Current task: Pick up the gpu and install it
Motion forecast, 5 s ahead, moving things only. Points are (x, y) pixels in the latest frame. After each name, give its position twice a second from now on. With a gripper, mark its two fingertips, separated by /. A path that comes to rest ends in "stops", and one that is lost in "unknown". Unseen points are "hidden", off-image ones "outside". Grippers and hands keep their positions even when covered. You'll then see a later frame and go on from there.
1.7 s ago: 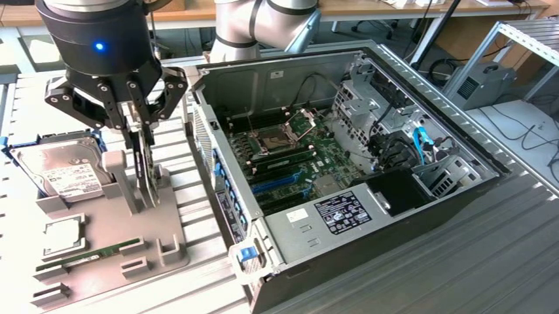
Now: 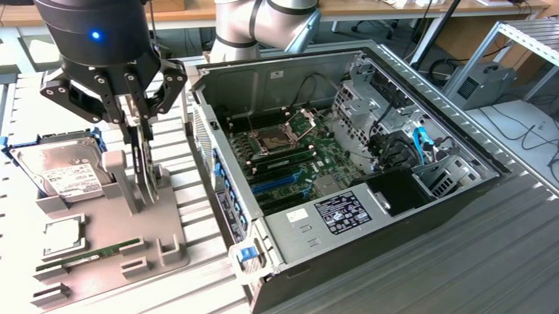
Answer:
graphics card: (141, 154) (141, 153) (140, 152) (140, 151) (139, 149) (139, 148) (138, 147) (138, 145) stops
gripper: (149, 137)/(133, 140) (148, 136)/(133, 138) (148, 135)/(133, 137) (148, 134)/(132, 136) (147, 132)/(132, 135) (147, 131)/(131, 133) (147, 129)/(131, 132) (146, 128)/(130, 131) stops

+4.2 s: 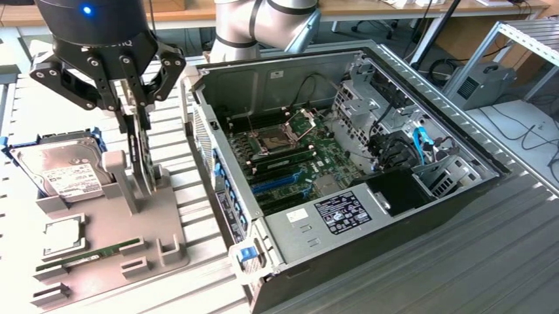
graphics card: (138, 144) (137, 143) (137, 142) (137, 141) (136, 140) (136, 138) (136, 137) (135, 136) stops
gripper: (146, 126)/(130, 129) (145, 125)/(129, 127) (145, 124)/(129, 126) (145, 123)/(128, 125) (144, 121)/(128, 124) (144, 120)/(128, 123) (144, 119)/(127, 121) (143, 117)/(127, 120) (143, 116)/(126, 118) stops

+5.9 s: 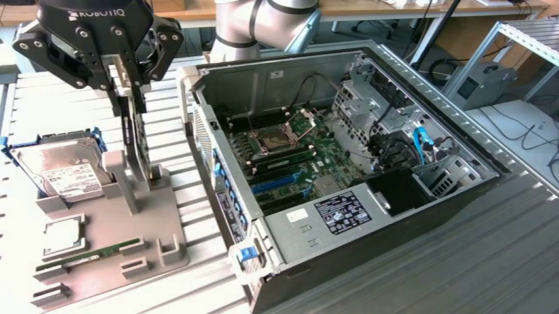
graphics card: (133, 130) (133, 130) (134, 130) (135, 129) (140, 128) (145, 127) (150, 126) (155, 125) (159, 124) (163, 123) (167, 122)
gripper: (141, 109)/(124, 112) (141, 109)/(124, 111) (141, 109)/(124, 111) (144, 108)/(127, 111) (149, 108)/(132, 110) (153, 107)/(136, 109) (157, 106)/(141, 109) (162, 106)/(145, 108) (166, 105)/(150, 107) (170, 104)/(154, 106) (173, 104)/(157, 106)

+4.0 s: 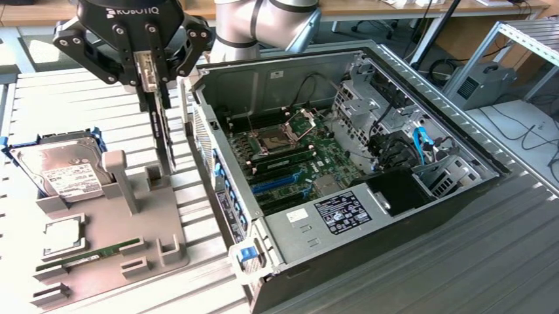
graphics card: (159, 124) (163, 123) (167, 122) (171, 121) (176, 120) (180, 119) (183, 119) (186, 118) (190, 118) (193, 117) (196, 117)
gripper: (166, 105)/(150, 107) (170, 104)/(154, 106) (173, 104)/(157, 106) (176, 103)/(160, 105) (181, 102)/(166, 105) (185, 102)/(169, 104) (187, 101)/(172, 104) (190, 101)/(175, 103) (193, 101)/(178, 103) (197, 100)/(182, 102) (200, 99)/(185, 102)

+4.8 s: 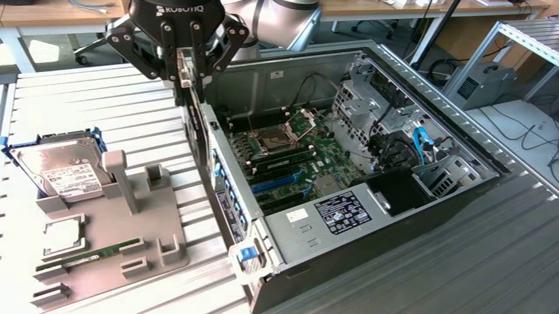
graphics card: (195, 117) (198, 116) (201, 116) (204, 115) (207, 115) (211, 114) (215, 113) (220, 112) (224, 112) (228, 111) (232, 111)
gripper: (199, 100)/(184, 102) (201, 99)/(186, 101) (205, 99)/(190, 101) (207, 98)/(193, 100) (210, 98)/(196, 100) (213, 97)/(199, 99) (218, 97)/(204, 99) (222, 96)/(208, 98) (227, 95)/(213, 97) (230, 95)/(216, 97) (234, 94)/(221, 96)

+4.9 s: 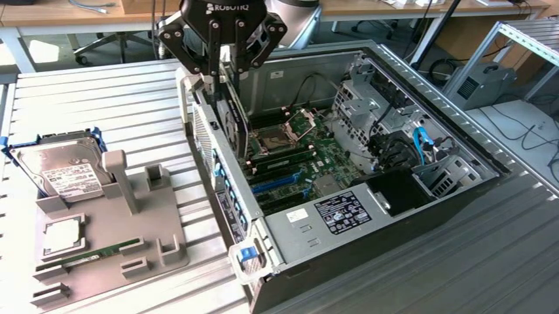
graphics card: (231, 111) (235, 110) (239, 109) (243, 109) (246, 108) (250, 108) (254, 107) (257, 107) (260, 106) (263, 106) (266, 106)
gripper: (234, 94)/(220, 96) (237, 94)/(223, 96) (241, 93)/(228, 95) (244, 93)/(231, 95) (247, 92)/(234, 94) (251, 92)/(238, 94) (254, 91)/(241, 93) (258, 91)/(245, 93) (260, 91)/(247, 92) (263, 90)/(250, 92) (266, 90)/(254, 92)

